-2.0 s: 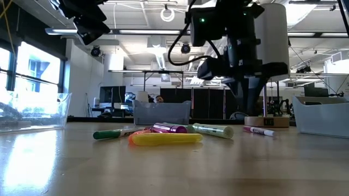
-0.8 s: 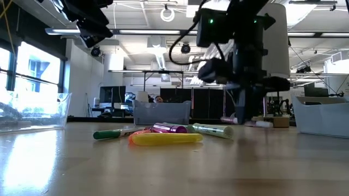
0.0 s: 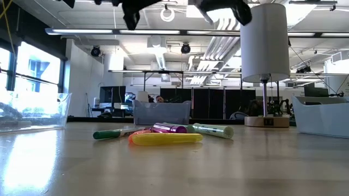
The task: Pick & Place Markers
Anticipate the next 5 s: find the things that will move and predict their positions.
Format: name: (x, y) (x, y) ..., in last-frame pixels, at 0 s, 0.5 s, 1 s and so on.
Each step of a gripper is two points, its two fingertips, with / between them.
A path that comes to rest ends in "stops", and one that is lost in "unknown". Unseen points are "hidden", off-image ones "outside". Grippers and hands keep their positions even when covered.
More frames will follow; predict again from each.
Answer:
grey marker with magenta cap: (203, 12) hidden hidden hidden hidden (165, 4) (123, 23) (49, 64) (24, 108) (27, 125) (27, 125)
robot's left gripper: outside outside outside outside outside outside (142, 17)/(143, 14) (72, 65)/(74, 64) (35, 91)/(41, 89) (58, 73)/(65, 69) (98, 34)/(98, 34)
robot's right gripper: (198, 8)/(198, 9) outside outside outside outside outside (196, 7)/(201, 18) (196, 9)/(202, 19) (196, 9)/(202, 19) (200, 17)/(204, 23) (185, 25)/(185, 25)

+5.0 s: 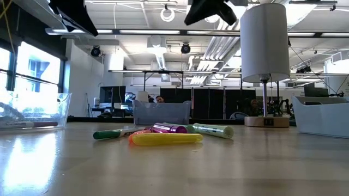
orange highlighter: (141, 136) (141, 136) (141, 136) (141, 136) (141, 136) (141, 136) (141, 136) (142, 136) (142, 136) (142, 116) (167, 56)
robot's left gripper: (98, 34)/(98, 34) (97, 34)/(97, 34) (118, 51)/(118, 51) (145, 65)/(145, 65) (154, 66)/(162, 62) (150, 78)/(161, 73) (127, 105)/(140, 102) (139, 126)/(153, 123) (134, 145)/(147, 144) (129, 138)/(132, 138) (164, 54)/(167, 53)
robot's right gripper: (185, 25)/(185, 25) (207, 61)/(207, 61) (231, 67)/(231, 67) (250, 74)/(250, 74) (253, 74)/(253, 74) (254, 74)/(254, 74) (254, 74)/(254, 74) (255, 74)/(255, 74) (255, 73)/(255, 73) (255, 73)/(255, 73) (240, 57)/(240, 57)

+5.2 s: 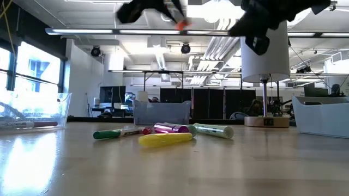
orange highlighter: (183, 24) hidden hidden hidden (245, 19) (292, 62) (334, 87) hidden hidden hidden hidden
robot's left gripper: (183, 27)/(185, 26) outside outside outside outside (174, 42)/(180, 38) (162, 58)/(167, 55) (151, 61)/(155, 56) (162, 53)/(166, 47) (163, 67)/(170, 63) (170, 68)/(177, 64)
robot's right gripper: (228, 31)/(228, 32) outside outside outside outside/(225, 2) (283, 68)/(284, 69) (331, 98)/(337, 99) (295, 71)/(297, 73) (243, 19)/(243, 19) (240, 32)/(240, 32) (242, 49)/(242, 49)

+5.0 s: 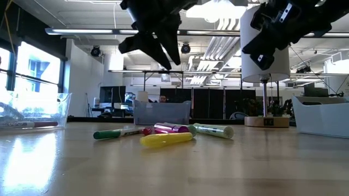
pale green thick marker: (213, 130) (213, 130) (213, 130) (213, 130) (211, 127) (201, 112) (191, 98) (183, 86) hidden hidden hidden
robot's left gripper: (170, 68)/(177, 64) (158, 49)/(158, 49) (120, 49)/(120, 49) (100, 47)/(100, 47) (97, 48)/(97, 48) (94, 48)/(94, 48) (98, 49)/(98, 49) (104, 54)/(104, 54) (113, 62)/(113, 62) stops
robot's right gripper: (242, 49)/(242, 49) (225, 64)/(225, 64) (202, 81)/(202, 81) (192, 97)/(194, 98) (194, 108)/(202, 110) (198, 136)/(207, 135) (205, 125)/(208, 125) (155, 68)/(157, 70) (158, 73)/(159, 74) (164, 92)/(169, 93) (182, 75)/(185, 76)

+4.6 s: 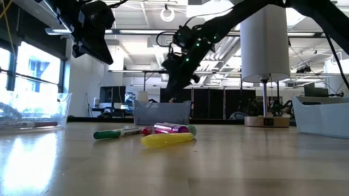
grey marker with green cap: (119, 133) (119, 133) (119, 133) (119, 133) (119, 133) (117, 133) (111, 133) (107, 133) (112, 133) (119, 133) (118, 133)
red marker: (147, 131) (147, 131) (147, 131) (147, 131) (147, 131) (143, 130) (134, 130) (131, 130) (133, 130) (139, 130) (141, 130)
robot's left gripper: (113, 62)/(113, 62) (112, 64)/(114, 61) (131, 56)/(132, 53) (152, 72)/(158, 70) (152, 102)/(161, 101) (149, 120)/(158, 120) (149, 131)/(158, 132) (151, 125)/(160, 125) (139, 97)/(143, 97) (140, 108)/(135, 108) (144, 119)/(139, 120)
robot's right gripper: (166, 91)/(171, 92) (186, 72)/(187, 73) (224, 61)/(224, 61) (255, 57)/(255, 57) (261, 54)/(261, 54) stops

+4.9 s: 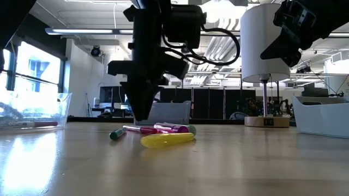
grey marker with green cap: (118, 133) (120, 133) (119, 133) (111, 134) (114, 134) (120, 134) (124, 134) (127, 133) stops
red marker: (141, 130) (140, 130) (139, 129) (139, 125) (144, 84) (117, 76) (65, 101) (25, 122) stops
purple thick marker: (172, 129) (172, 129) (176, 129) (197, 129) (224, 130) (249, 129) (270, 129) (287, 129) stops
green thick marker: (181, 129) (181, 129) (186, 129) (213, 129) (247, 129) hidden hidden hidden hidden hidden hidden
pink highlighter: (166, 132) (166, 132) (168, 132) (178, 132) stops
robot's left gripper: (143, 119)/(138, 120) (143, 119)/(138, 120) (141, 132)/(134, 133) (139, 132)/(137, 132) (160, 84)/(160, 83) (116, 54)/(117, 53) (36, 81)/(37, 81) (28, 88)/(33, 88) (54, 73)/(57, 72) (129, 25)/(130, 24) (130, 58)/(130, 58)
robot's right gripper: (260, 56)/(260, 56) (260, 56)/(260, 56) (260, 56)/(260, 56) (260, 56)/(260, 56) (260, 55)/(260, 55) (259, 53)/(259, 53) (253, 52)/(253, 52) (250, 55)/(250, 55) (249, 54)/(249, 54) (249, 54)/(249, 54) (237, 49)/(237, 49)

